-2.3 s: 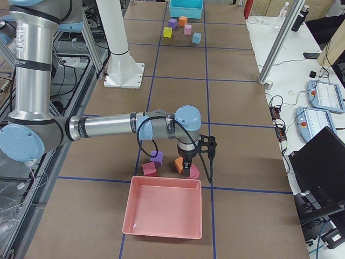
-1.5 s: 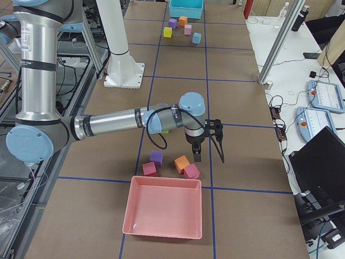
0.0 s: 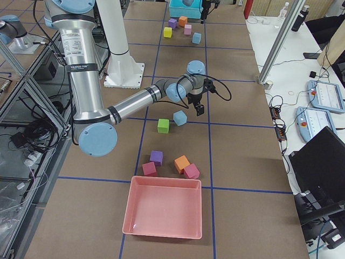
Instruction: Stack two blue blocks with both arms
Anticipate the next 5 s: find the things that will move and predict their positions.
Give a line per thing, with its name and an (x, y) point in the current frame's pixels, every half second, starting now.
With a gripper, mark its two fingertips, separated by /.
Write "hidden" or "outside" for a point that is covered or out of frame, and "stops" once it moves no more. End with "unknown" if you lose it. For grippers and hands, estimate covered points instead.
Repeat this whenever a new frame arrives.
light blue block: (180, 118) (180, 118) (180, 118) (180, 118) (180, 118) (180, 118) (180, 118) (180, 118) (180, 118) (180, 117) (187, 105)
robot's left gripper: (204, 19)/(201, 23) (202, 24)/(199, 29) (200, 28)/(197, 33) (199, 29)/(196, 34) (199, 32)/(196, 37) (199, 34)/(196, 39) (198, 35)/(195, 40) stops
robot's right gripper: (190, 104)/(198, 114) (184, 102)/(191, 113) (181, 104)/(188, 114) (177, 109)/(185, 119) (176, 110)/(183, 120) (175, 110)/(182, 120) (174, 112)/(181, 121) (175, 112)/(182, 122) (176, 113)/(181, 120) (177, 113)/(182, 119) (184, 107)/(188, 114)

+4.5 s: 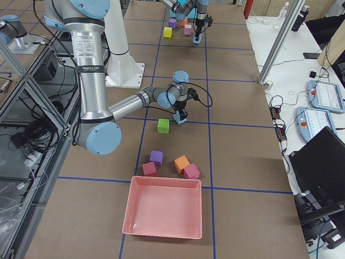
light blue block: (180, 117) (187, 104) (192, 92) (192, 81) (193, 75) stops
light blue block: (197, 38) (199, 38) (201, 37) (204, 36) (206, 36) (206, 37) (207, 37) (207, 37) hidden hidden hidden
robot's left gripper: (197, 37)/(196, 40) (198, 37)/(197, 40) (201, 36)/(201, 39) (204, 35)/(205, 38) (205, 35)/(207, 38) (205, 35)/(207, 38) (206, 35)/(207, 38) (205, 39)/(207, 42) (203, 49)/(205, 53) (198, 59)/(200, 63) (195, 64)/(196, 68)
robot's right gripper: (177, 113)/(182, 119) (184, 107)/(188, 113) (190, 86)/(192, 93) (190, 74)/(191, 80) (194, 71)/(194, 77) (193, 71)/(193, 77) (192, 70)/(193, 77) (198, 65)/(198, 74) (206, 73)/(207, 84) (210, 82)/(211, 92) (211, 83)/(212, 94)

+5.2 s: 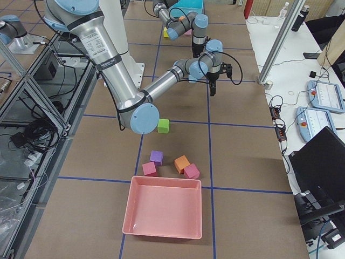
robot's left gripper: (194, 65)/(195, 69) (194, 66)/(195, 70) (193, 67)/(194, 71) (193, 67)/(194, 72) (194, 64)/(196, 71) (201, 49)/(202, 55) (209, 22)/(208, 28) (207, 5)/(205, 10) (195, 0)/(194, 5) (188, 1)/(187, 6) (187, 2)/(186, 6)
robot's right gripper: (211, 84)/(212, 95) (211, 86)/(212, 97) (211, 87)/(212, 98) (212, 88)/(213, 99) (212, 87)/(213, 98) (212, 88)/(213, 99) (212, 107)/(213, 120) (202, 131)/(202, 147) (188, 148)/(187, 166) (181, 155)/(179, 173) (181, 156)/(179, 174)

